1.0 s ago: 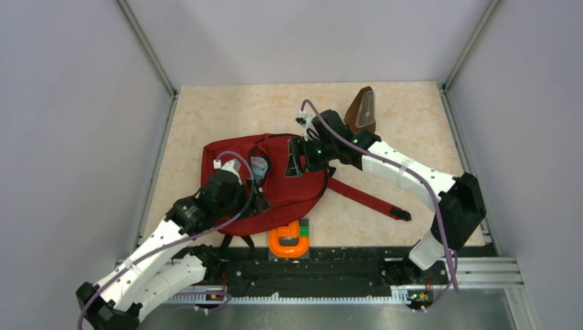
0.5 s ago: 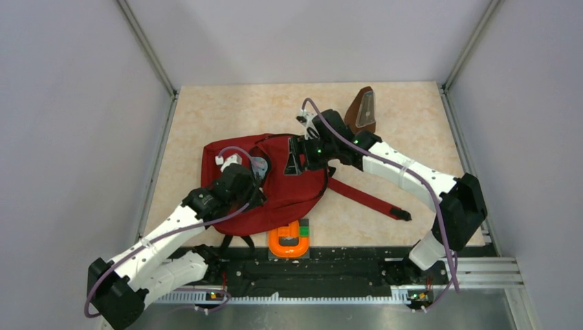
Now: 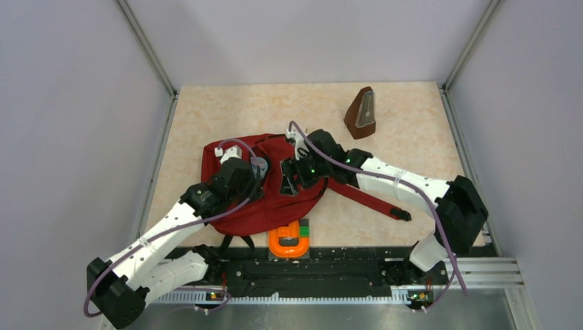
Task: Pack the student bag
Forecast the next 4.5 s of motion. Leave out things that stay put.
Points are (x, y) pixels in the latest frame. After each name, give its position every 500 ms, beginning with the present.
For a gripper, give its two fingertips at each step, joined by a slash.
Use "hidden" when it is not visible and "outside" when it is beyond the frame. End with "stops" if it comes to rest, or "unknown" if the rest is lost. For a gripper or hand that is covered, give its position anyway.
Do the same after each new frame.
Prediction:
robot's left gripper: (262, 192)/(262, 192) (256, 188)/(256, 188) (257, 187)/(257, 187) (254, 175)/(254, 175) (260, 169)/(260, 169) (248, 153)/(248, 153) (247, 134)/(247, 134) (244, 135)/(244, 135) (214, 117)/(235, 107) (183, 126)/(206, 112)
robot's right gripper: (281, 191)/(294, 182) (268, 186)/(278, 173) (260, 193)/(264, 187) (263, 187)/(263, 187) (268, 185)/(268, 185) (269, 187)/(269, 187) (270, 187)/(270, 187) (272, 183)/(273, 182) (291, 148)/(310, 136) (383, 123)/(411, 126)

